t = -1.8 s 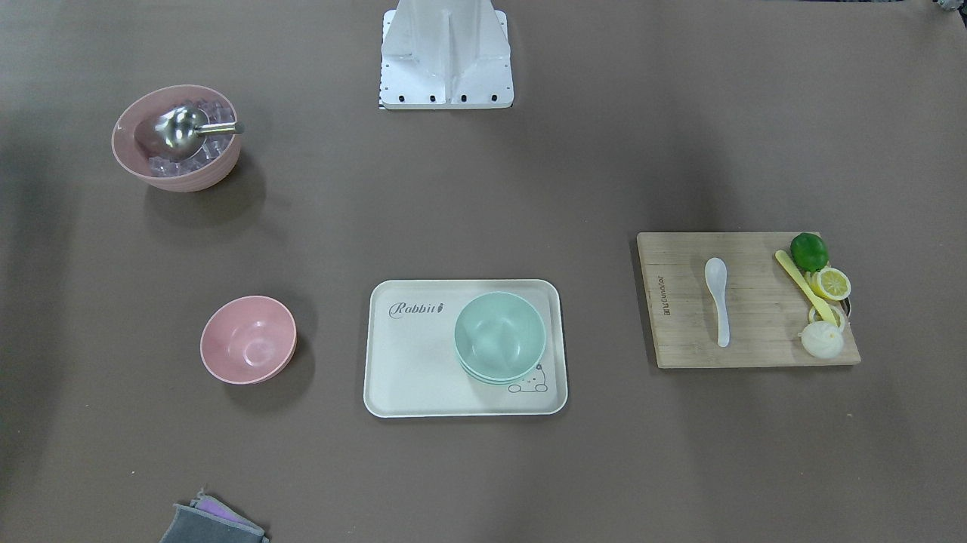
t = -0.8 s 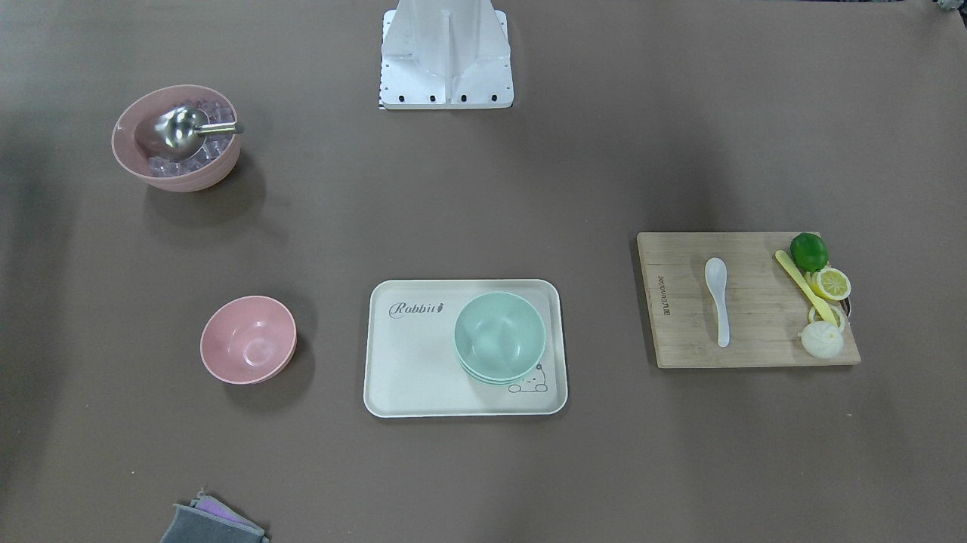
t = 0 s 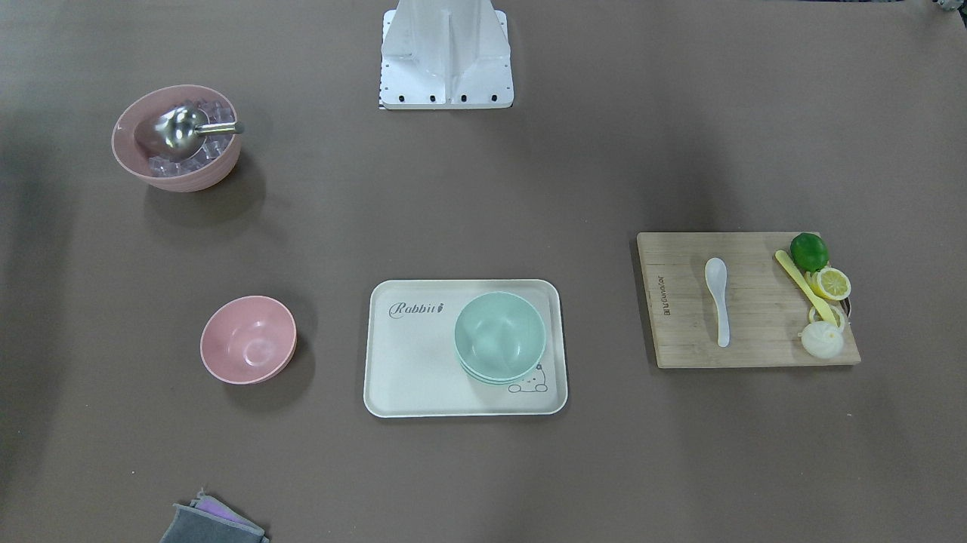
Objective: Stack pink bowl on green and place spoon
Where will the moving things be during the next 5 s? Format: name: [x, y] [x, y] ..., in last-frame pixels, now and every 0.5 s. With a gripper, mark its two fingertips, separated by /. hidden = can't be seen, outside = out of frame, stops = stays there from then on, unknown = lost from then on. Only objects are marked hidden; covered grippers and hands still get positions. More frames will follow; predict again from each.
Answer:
robot's left gripper: outside outside outside outside outside outside/[935, 270] [950, 303]/[891, 291] [925, 306]/[867, 294] [922, 308]/[865, 296] [922, 307]/[864, 296] [911, 309]/[854, 298]
robot's right gripper: outside outside outside outside outside outside [72, 309]/[16, 339] [182, 326]/[127, 345] [233, 330]/[182, 342] [217, 338]/[199, 340] [224, 346]/[222, 346]

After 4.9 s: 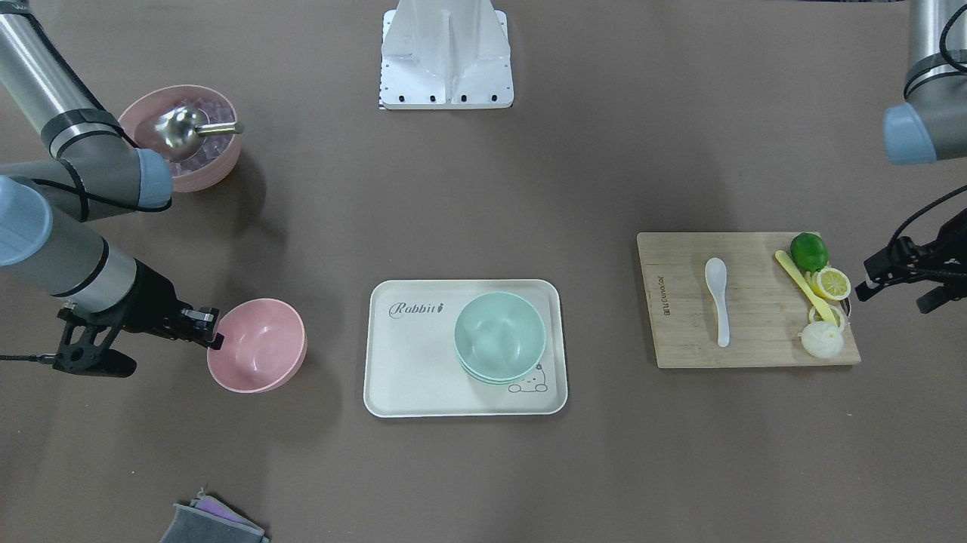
small pink bowl: [257, 345] [278, 348] [301, 349] [342, 337] [375, 324] [407, 311] [430, 311] [452, 311] [474, 316] [497, 320] [506, 321]
white soup spoon: [718, 299] [718, 299] [718, 299] [718, 299] [717, 299] [717, 298] [733, 292] [747, 287] stops
robot's left gripper: [916, 309]/[858, 297] [821, 318]/[764, 311] [760, 320]/[707, 312] [748, 321]/[705, 314] [739, 322]/[710, 317] [727, 319]/[709, 316] [721, 312]/[712, 310] [751, 309]/[742, 307] stops
robot's right gripper: [221, 345]/[219, 345] [243, 349]/[241, 349] [262, 348]/[259, 348] [309, 333]/[307, 333] [348, 318]/[346, 319] [365, 316]/[363, 317] [372, 317]/[370, 317] [414, 318]/[411, 318] [460, 322]/[458, 323] [470, 329]/[467, 330] [467, 328]/[465, 328]

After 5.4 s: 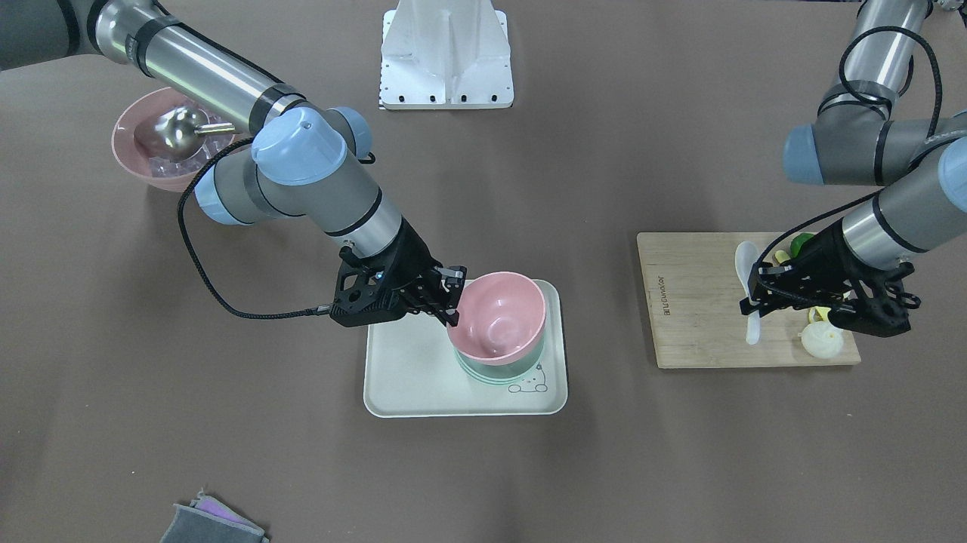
white soup spoon: [749, 290] [750, 290] [751, 291] [710, 289] [659, 287] [590, 306] [519, 329] [509, 339] [502, 348] stops
robot's left gripper: [752, 312]/[743, 310] [754, 312]/[745, 310] [755, 312]/[746, 310] [748, 313]/[739, 311] [668, 313]/[658, 310] [576, 322]/[566, 318] [516, 343]/[506, 338] [495, 350]/[485, 346] [494, 358]/[478, 351] [527, 364]/[468, 341] [606, 363]/[545, 340]
robot's right gripper: [457, 324]/[454, 325] [455, 324]/[453, 324] [472, 327]/[450, 328] [488, 324]/[434, 326] [433, 329]/[380, 332] [333, 333]/[280, 343] [314, 335]/[261, 346] [314, 335]/[260, 347] [314, 335]/[261, 347] [306, 338]/[252, 349] [166, 348]/[107, 362]

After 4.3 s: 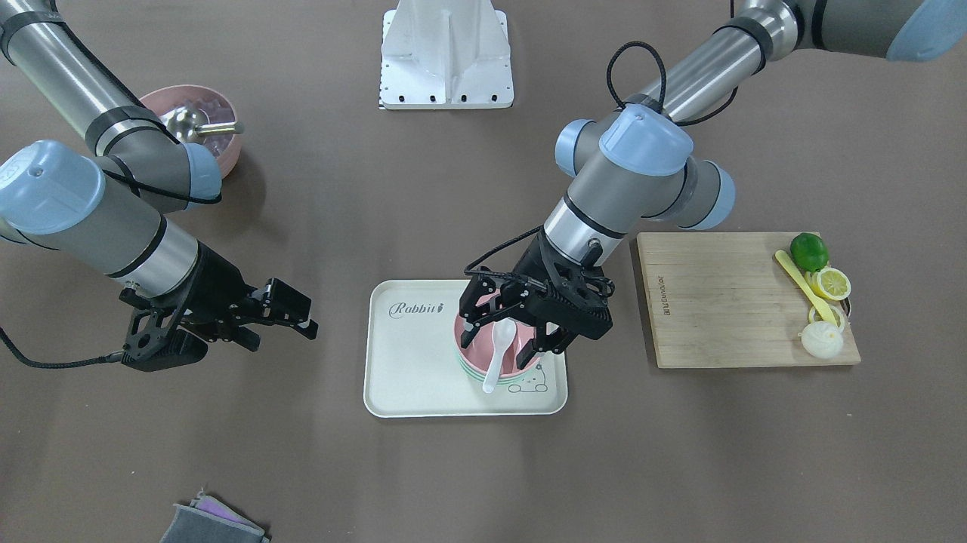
robot's left gripper: [513, 364]/[467, 347] [555, 365]/[495, 341] [697, 359]/[637, 337] [894, 328]/[833, 304] [951, 315]/[889, 299] outside/[935, 291] outside outside outside outside outside
robot's right gripper: [315, 335]/[261, 347] [250, 349]/[194, 360] [62, 340]/[1, 356] outside outside outside outside outside outside outside outside

